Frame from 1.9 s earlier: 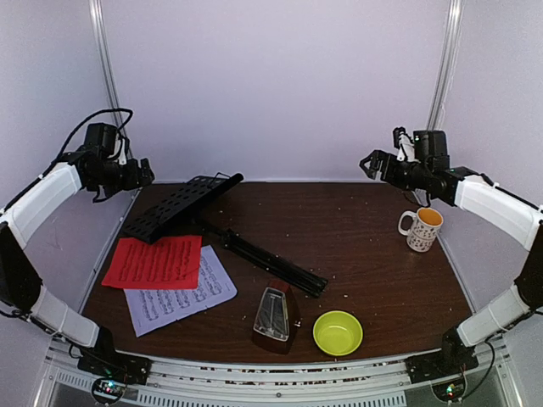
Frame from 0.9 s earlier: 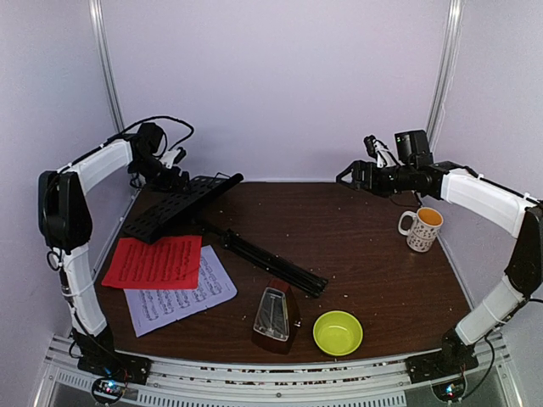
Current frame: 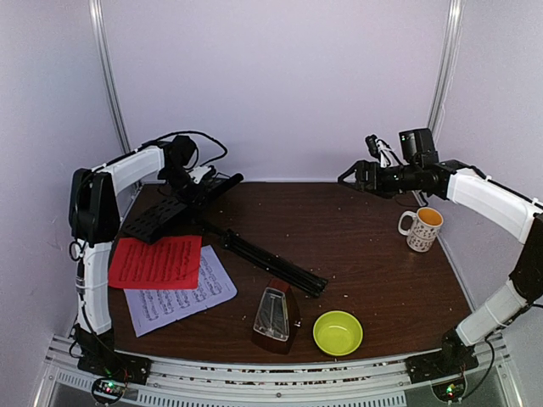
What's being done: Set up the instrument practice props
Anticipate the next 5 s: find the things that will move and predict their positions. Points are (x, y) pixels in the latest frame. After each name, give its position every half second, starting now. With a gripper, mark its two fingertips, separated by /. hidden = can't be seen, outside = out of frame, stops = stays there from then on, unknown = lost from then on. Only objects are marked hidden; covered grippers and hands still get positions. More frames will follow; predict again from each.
black music stand: (208, 224) (208, 221) (208, 215) (214, 192) (241, 126) (260, 88) (273, 83) (288, 87) (293, 88) (297, 88) (305, 87)
left gripper: (206, 194)/(199, 203) (207, 193)/(201, 201) (209, 187)/(203, 194) (214, 169)/(209, 175) (242, 134)/(239, 142) (260, 117)/(259, 125) (272, 116)/(271, 124) (284, 118)/(283, 127) (289, 119)/(287, 127) (292, 119)/(290, 128) (268, 72)/(278, 95)
right gripper: (338, 178)/(339, 182) (339, 180)/(341, 184) (340, 179)/(342, 184) (343, 178)/(344, 182) (343, 175)/(344, 179) (336, 158)/(336, 162) (320, 138)/(320, 143) (301, 125)/(301, 131) (297, 120)/(297, 128) (295, 116)/(295, 126) (291, 109)/(292, 116)

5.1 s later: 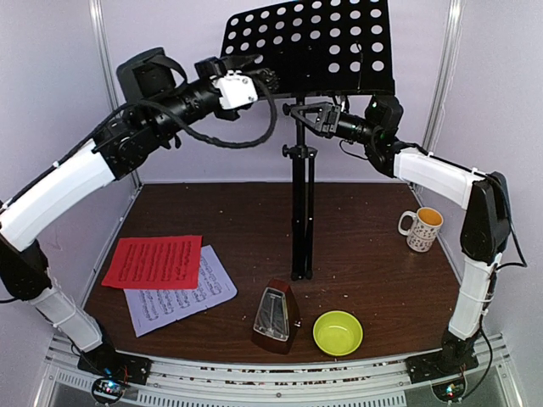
black music stand: (307, 86) (320, 90) (323, 90) (312, 102) (309, 108) (306, 114) (304, 116) (306, 111) (306, 111) (305, 111) (302, 110)
left gripper: (260, 57)/(273, 85) (217, 90)/(200, 93) (239, 139)/(230, 144) (270, 171)/(266, 176) (289, 180)/(286, 187) (293, 175)/(290, 182) (294, 179)/(290, 186) (290, 183)/(286, 190) (290, 185)/(286, 192) (289, 186)/(284, 194) (283, 189)/(277, 197)
right gripper: (290, 108)/(291, 113) (304, 106)/(306, 112) (307, 100)/(310, 109) (301, 111)/(305, 120) (304, 112)/(306, 123) (303, 113)/(304, 126) (301, 118)/(303, 129) (302, 123)/(304, 134) stops

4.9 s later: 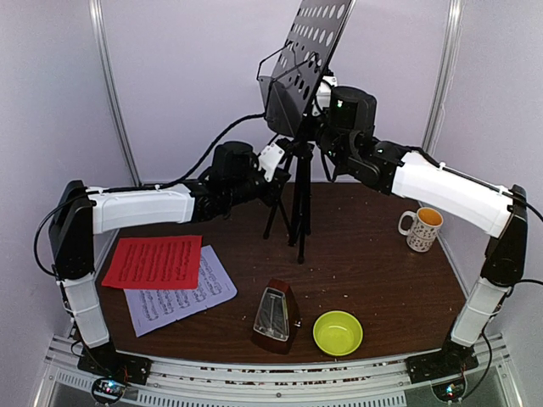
black music stand: (302, 110) (300, 109) (295, 108) (295, 108) (295, 108) (295, 108) (295, 108) (295, 108) (295, 108) (287, 95) (291, 95)
left gripper: (283, 188)/(278, 197) (276, 194)/(270, 202) (271, 196)/(265, 204) (270, 196)/(264, 204) (271, 196)/(263, 205) (275, 197)/(264, 208) (263, 213)/(255, 222) (261, 218)/(253, 224) (271, 210)/(259, 216) (267, 209)/(256, 216) (266, 212)/(255, 220)
right gripper: (300, 124)/(302, 134) (298, 126)/(300, 136) (294, 127)/(296, 136) (299, 123)/(300, 134) (304, 126)/(306, 142) (310, 139)/(314, 164) (307, 177)/(313, 199) (296, 212)/(303, 227) (290, 220)/(298, 232) (297, 214)/(301, 224) (299, 216)/(303, 226)

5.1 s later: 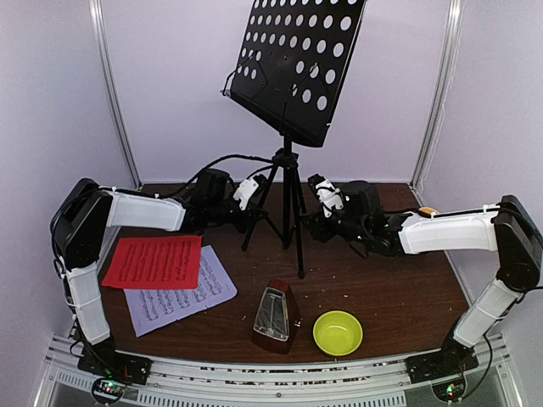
left gripper: (266, 214)/(255, 221) (269, 217)/(257, 226) (268, 219)/(255, 228) (268, 219)/(255, 228) (265, 226)/(253, 236) (262, 234)/(250, 244) (262, 240)/(249, 248) (262, 242)/(249, 250) (261, 242)/(249, 250) (258, 245)/(247, 254) (251, 254)/(238, 264)
right gripper: (300, 218)/(304, 227) (288, 232)/(301, 240) (294, 246)/(307, 256) (296, 235)/(307, 244) (301, 240)/(312, 249) (307, 245)/(318, 255) (307, 243)/(318, 251) (307, 254)/(320, 261) (308, 250)/(318, 257) (310, 248)/(322, 257) (312, 253)/(325, 262)

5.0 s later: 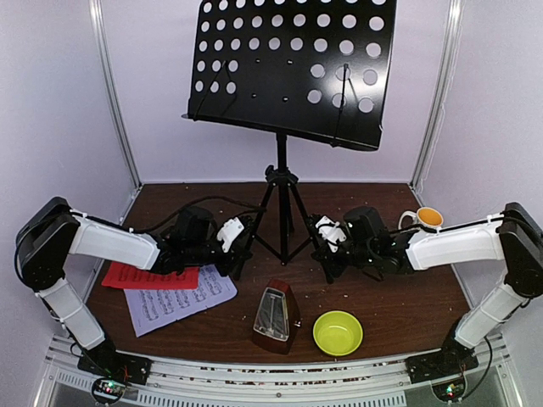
black music stand: (289, 92) (274, 81) (275, 80) (287, 84) (294, 86) (272, 76) (277, 79) (287, 82) (300, 84) stops
left gripper: (251, 255)/(238, 265) (250, 234)/(239, 244) (248, 233)/(237, 242) (242, 240)/(229, 252) (239, 245)/(224, 257) (240, 234)/(227, 247) (238, 242)/(225, 255) (249, 252)/(236, 267) (254, 277)/(244, 285) (229, 267)/(222, 274) (209, 261)/(203, 267)
right gripper: (312, 254)/(325, 264) (306, 229)/(318, 239) (308, 228)/(321, 238) (313, 239)/(327, 248) (316, 244)/(330, 253) (312, 226)/(326, 234) (313, 229)/(328, 237) (324, 235)/(338, 242) (339, 236)/(350, 244) (349, 228)/(356, 238) (347, 223)/(354, 235)

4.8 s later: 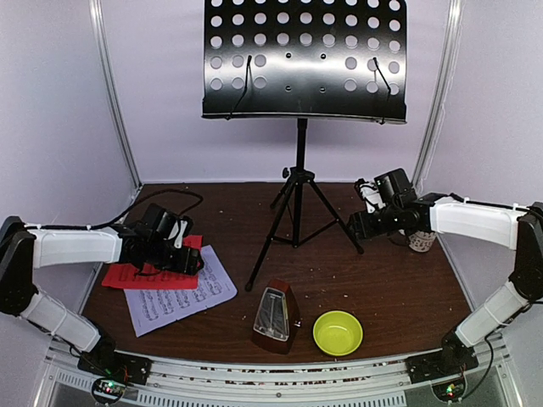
red sheet music: (154, 263) (155, 263) (156, 263) (156, 263) (156, 263) (158, 262) (164, 257) (165, 248) (167, 237) (173, 217) (176, 198)
left gripper: (204, 262)/(199, 269) (219, 258)/(213, 262) (225, 254)/(217, 257) (154, 250)/(148, 254) (119, 263)/(113, 269) (119, 268)/(114, 273) (120, 257)/(118, 261) (126, 225)/(124, 228) (134, 195)/(134, 198) (152, 176)/(152, 179) (153, 154)/(153, 158)
right gripper: (348, 224)/(355, 236) (345, 220)/(353, 234) (342, 217)/(352, 232) (342, 217)/(352, 232) (343, 219)/(353, 235) (344, 220)/(354, 236) (343, 218)/(353, 234) (338, 211)/(350, 229) (331, 205)/(345, 224) (313, 201)/(333, 222) (299, 193)/(325, 218)

